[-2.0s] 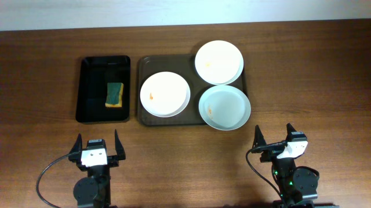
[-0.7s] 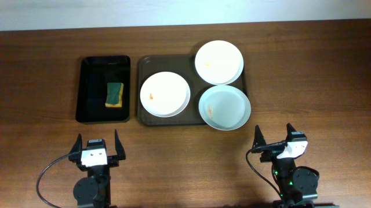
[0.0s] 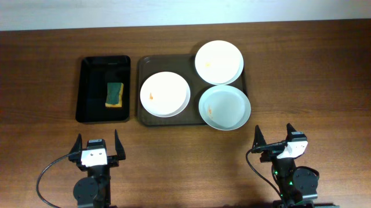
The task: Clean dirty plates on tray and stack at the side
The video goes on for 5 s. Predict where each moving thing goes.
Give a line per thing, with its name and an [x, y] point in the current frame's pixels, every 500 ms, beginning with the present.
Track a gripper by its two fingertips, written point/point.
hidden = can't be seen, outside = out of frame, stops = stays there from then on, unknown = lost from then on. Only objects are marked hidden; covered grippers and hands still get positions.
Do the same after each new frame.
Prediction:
robot's left gripper: [82, 135]/[114, 131] [92, 130]/[125, 132] [87, 117]/[123, 122] [93, 90]/[125, 94] [99, 76]/[127, 77] [85, 74]/[115, 72] [79, 88]/[106, 81] [78, 86]/[106, 80] [78, 85]/[106, 79] [89, 91]/[110, 86] [105, 87]/[122, 87]
robot's right gripper: [258, 126]/[287, 125] [258, 125]/[288, 122] [265, 119]/[299, 113] [262, 102]/[296, 97] [249, 81]/[280, 77] [200, 76]/[218, 73] [184, 86]/[197, 86] [182, 90]/[191, 90] [186, 92]/[186, 92] stops

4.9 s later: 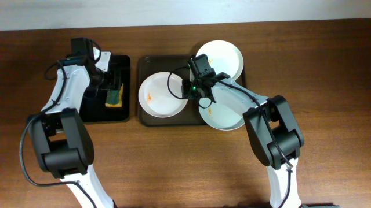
green and yellow sponge: [114, 95] [114, 95] [112, 91] [115, 87] [134, 81] [148, 86] [153, 102] [157, 103] [160, 105] [163, 103] [164, 96]
robot's left gripper: [103, 84]/[121, 84] [111, 92]/[121, 92] [117, 97]/[118, 97] [113, 83]/[113, 83] [135, 78]/[135, 78] [151, 83]/[151, 83] [155, 100]/[155, 100] [162, 93]/[162, 93] [150, 101]/[150, 101] [172, 103]/[172, 103] [171, 90]/[171, 90]

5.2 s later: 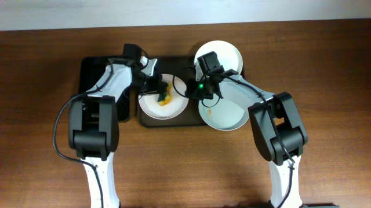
green and yellow sponge: [165, 94] [167, 92] [169, 90] [167, 92] [158, 99] [153, 104] [162, 99] [171, 95] [171, 89] [155, 93] [144, 83]
robot's left gripper: [166, 91]/[166, 91] [150, 99]/[150, 99] [178, 99]/[178, 99] [161, 85]/[161, 85] [152, 102]/[152, 102] [156, 101]/[156, 101] [153, 85]/[153, 85] [170, 89]/[170, 89] [176, 88]/[176, 88] [154, 90]/[154, 90] [148, 74]/[148, 74]

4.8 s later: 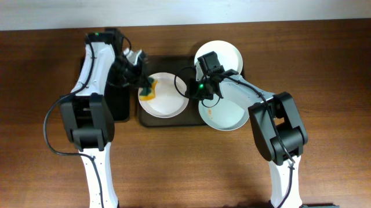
green and yellow sponge: [148, 89] [137, 73] [136, 72] [145, 76] [152, 81] stops
pinkish white plate: [163, 95] [165, 98] [180, 91] [189, 74] [194, 63] [186, 69] [233, 72] [299, 74] [292, 80] stops
robot's left gripper: [150, 86]/[150, 86] [140, 69]/[140, 69] [139, 68]/[139, 68] [150, 75]/[150, 75] [156, 77]/[156, 77] stops
robot's right gripper: [187, 94]/[187, 94] [189, 96]/[189, 96] [204, 84]/[205, 84] [212, 74]/[212, 74] [213, 72]/[214, 72] [206, 80]/[206, 80] [249, 74]/[249, 74] [326, 90]/[326, 90] [313, 94]/[313, 94] [303, 95]/[313, 105] [283, 78]/[301, 89]

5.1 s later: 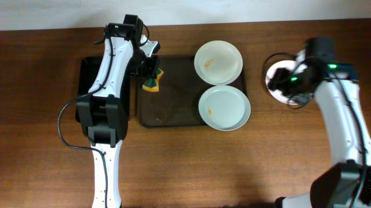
green and yellow sponge: [152, 80] [152, 80] [152, 80] [152, 80] [152, 78] [153, 76] [154, 73] [154, 81] [161, 97] [176, 107] [169, 88]
light blue plate: [224, 107] [224, 107] [218, 110] [205, 113] [189, 106] [182, 105] [175, 103] [175, 100] [176, 95] [176, 96] [176, 91]
robot's left gripper: [156, 77]/[156, 77] [156, 77]/[156, 77] [156, 76]/[156, 76] [156, 76]/[156, 76] [149, 63]/[149, 63] [150, 64]/[150, 64] [160, 68]/[160, 68] [157, 72]/[157, 72] [160, 97]/[160, 97] [181, 105]/[181, 105] [170, 85]/[170, 85]
robot's right gripper: [267, 86]/[285, 94] [249, 110]/[261, 113] [252, 115]/[255, 116] [232, 116]/[232, 116] [200, 102]/[200, 102] [198, 97]/[207, 99] [197, 101]/[199, 101] [197, 99]/[197, 99] [198, 97]/[198, 97] stops

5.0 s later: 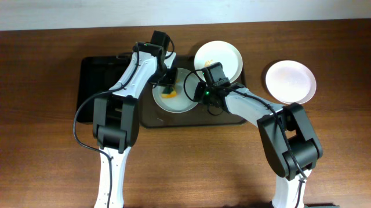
green and yellow sponge: [169, 88] [162, 105] [161, 101] [161, 97] [176, 99] [169, 101] [155, 102] [175, 96] [163, 80] [144, 71] [145, 70]
light blue plate: [176, 91] [173, 99] [171, 101] [169, 104] [171, 98] [171, 100] [170, 103] [173, 96] [173, 96] [178, 93] [189, 82]
robot's left gripper: [170, 85]/[170, 85] [168, 102]/[168, 102] [182, 84]/[182, 84] [163, 93]/[163, 93] [180, 100]/[180, 100] [173, 86]/[173, 86] [158, 101]/[158, 101] [185, 89]/[185, 89] [158, 85]/[158, 85] [149, 62]/[149, 62] [149, 63]/[149, 63]
robot's right gripper: [200, 96]/[200, 96] [197, 97]/[197, 97] [199, 97]/[199, 97] [194, 99]/[194, 99] [196, 98]/[196, 98] [197, 98]/[197, 98] [194, 100]/[194, 100] [197, 98]/[197, 98] [197, 98]/[198, 98] [198, 105]/[198, 105] [213, 95]/[214, 95]

